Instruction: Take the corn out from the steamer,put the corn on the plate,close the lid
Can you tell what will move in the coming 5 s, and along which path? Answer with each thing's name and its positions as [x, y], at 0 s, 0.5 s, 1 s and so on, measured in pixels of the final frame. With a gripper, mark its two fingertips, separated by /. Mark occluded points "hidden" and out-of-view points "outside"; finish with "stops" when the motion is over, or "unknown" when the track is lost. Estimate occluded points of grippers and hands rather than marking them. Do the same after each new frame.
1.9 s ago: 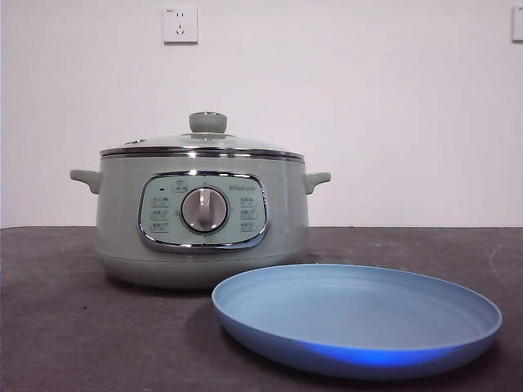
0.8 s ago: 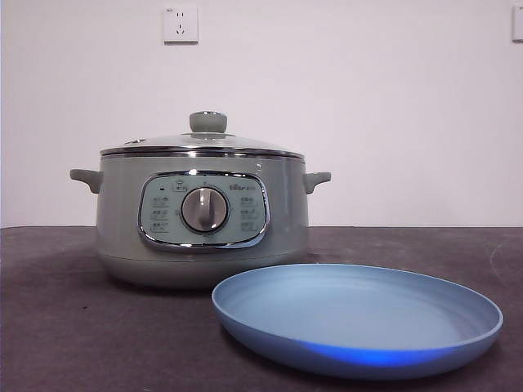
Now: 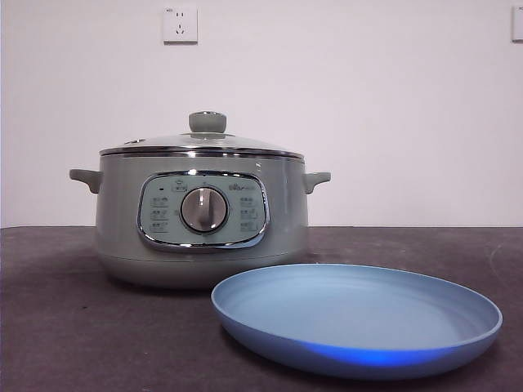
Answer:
glass lid with knob: [203, 140] [203, 140] [203, 140] [203, 140] [203, 140] [203, 140] [200, 133] [195, 48] [145, 0] hidden hidden
left gripper: outside outside [159, 62]/[207, 33] [181, 102]/[231, 88] [190, 127]/[238, 124] [196, 131]/[232, 129] [192, 116]/[226, 116] [183, 21]/[215, 21] outside outside outside
right gripper: outside [392, 0]/[405, 7] [365, 0]/[407, 10] [356, 0]/[418, 19] [355, 0]/[420, 21] [355, 0]/[420, 21] [357, 0]/[422, 23] [359, 0]/[424, 23] [325, 4]/[386, 22] [236, 31]/[294, 82] [170, 95]/[233, 126]

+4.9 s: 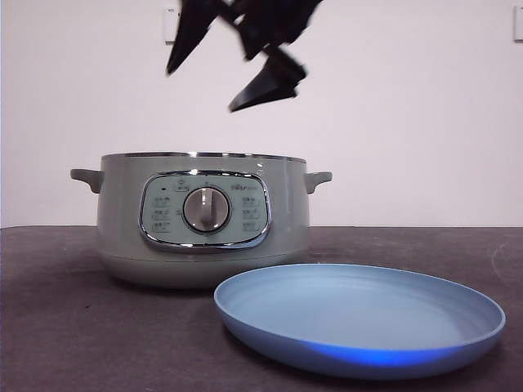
glass lid with knob: hidden hidden hidden hidden [116, 0] [127, 2] [134, 4] [145, 33] [186, 83] [200, 127] [204, 136]
yellow corn cob: hidden hidden hidden hidden [338, 10] [359, 152] [359, 278] [360, 297] stops
left gripper: outside outside outside outside outside outside outside [145, 20]/[183, 16] [178, 63]/[214, 60] [195, 112]/[229, 110] [196, 127]/[232, 124]
right gripper: [168, 73]/[230, 109] [178, 180]/[242, 189] [188, 204]/[226, 209] [198, 174]/[229, 178] [266, 64]/[297, 54] [307, 151]/[345, 138] [305, 270]/[348, 258] [297, 188]/[368, 198] [347, 52]/[428, 83] [374, 17]/[455, 50] [380, 18]/[461, 47]

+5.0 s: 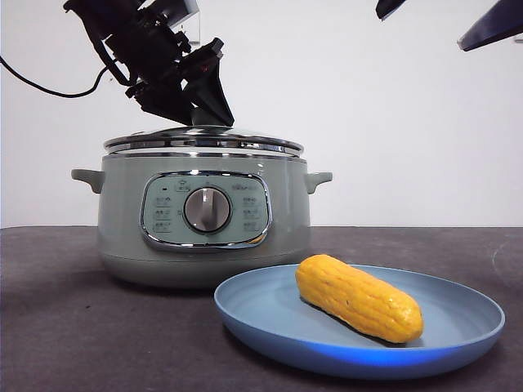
left gripper: [196, 127]/[232, 124] [201, 129]/[237, 127] [193, 131]/[233, 130] [153, 77]/[201, 61] outside outside outside outside outside outside outside
right gripper: [380, 18]/[461, 47] [380, 18]/[461, 47] [380, 18]/[461, 47] [383, 24]/[464, 52] [396, 38]/[451, 60] [416, 48]/[434, 58] [423, 51]/[428, 56] [423, 51]/[428, 56] [423, 51]/[428, 56] [423, 51]/[428, 56] outside

